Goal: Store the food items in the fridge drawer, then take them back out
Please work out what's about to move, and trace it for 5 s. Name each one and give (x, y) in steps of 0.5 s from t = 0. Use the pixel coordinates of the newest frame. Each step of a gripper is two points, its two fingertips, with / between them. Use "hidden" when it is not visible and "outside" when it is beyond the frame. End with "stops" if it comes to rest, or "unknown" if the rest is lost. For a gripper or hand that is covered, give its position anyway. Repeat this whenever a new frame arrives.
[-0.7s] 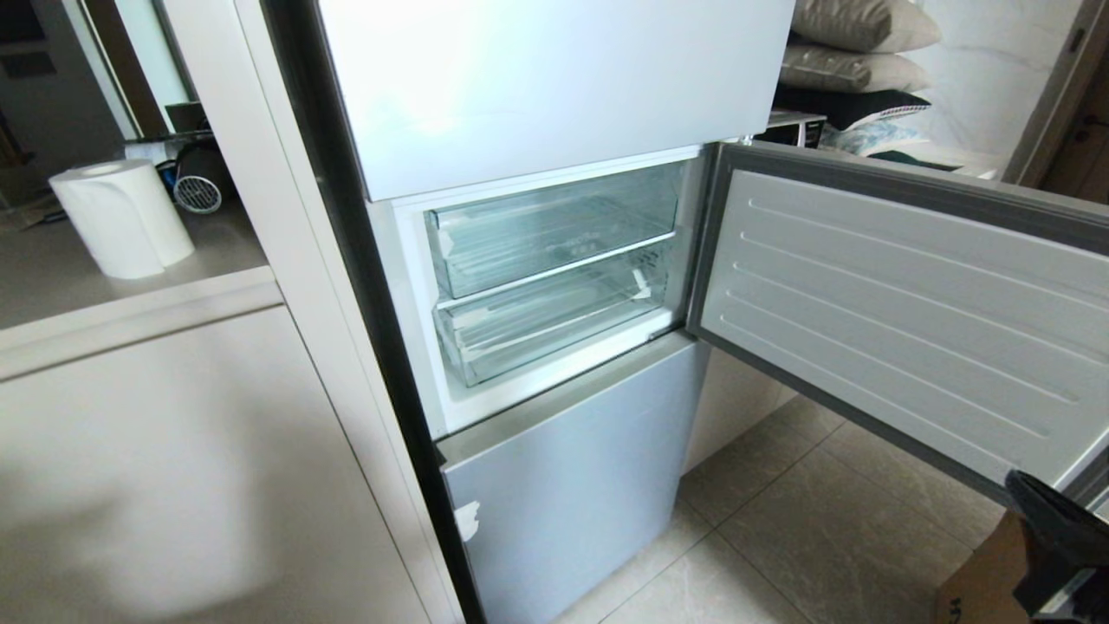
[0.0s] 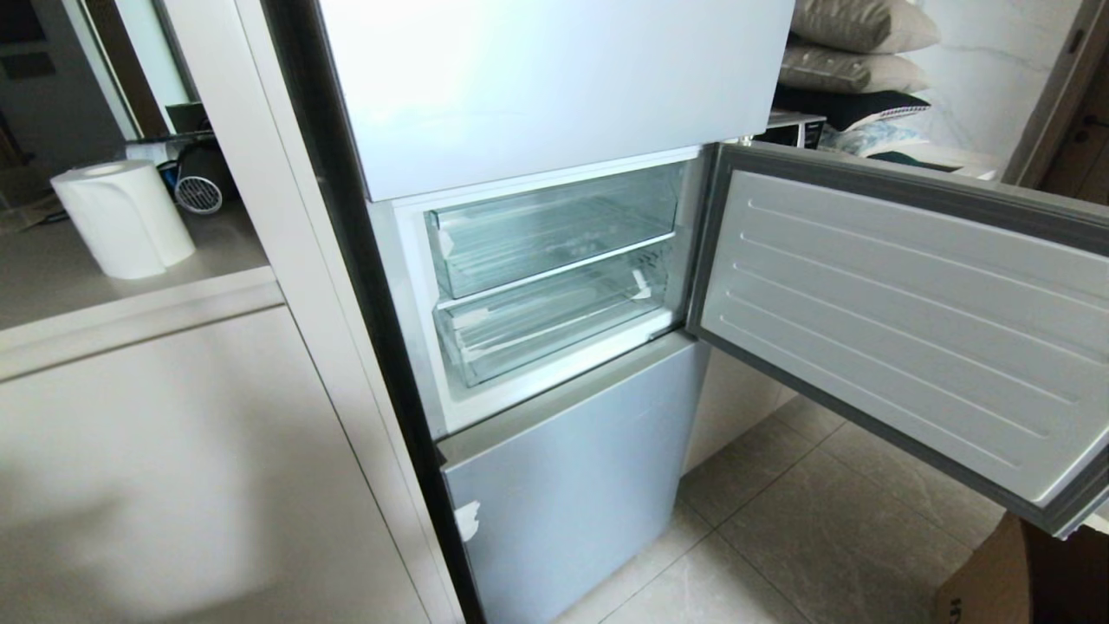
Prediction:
silver fridge compartment door: (911, 309) (911, 309) (911, 309) (911, 309) (911, 309) (911, 309) (911, 319) (905, 347) (879, 371) (822, 380) (724, 366)
robot's right gripper: outside outside outside outside outside outside outside outside outside (940, 334)/(940, 335) (773, 343)/(774, 344)

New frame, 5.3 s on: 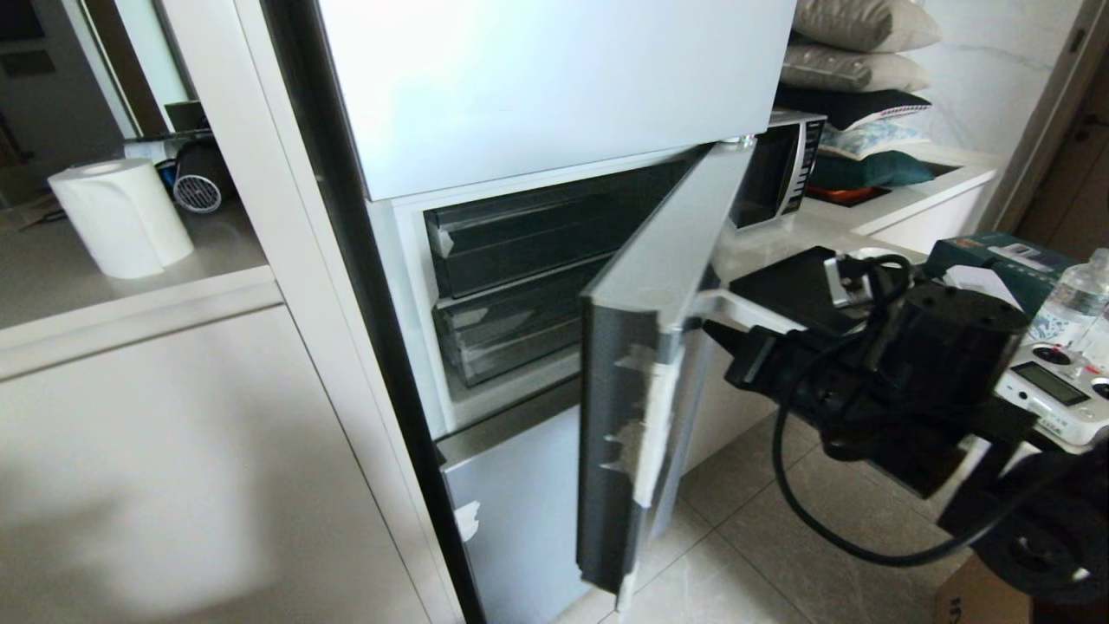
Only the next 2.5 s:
silver fridge compartment door: (667, 355) (619, 330) (571, 305) stops
robot's right gripper: (692, 302)/(694, 302) (582, 290)/(584, 290) (669, 313)/(671, 313) (881, 385)/(883, 385) (1083, 555)/(1085, 554) outside

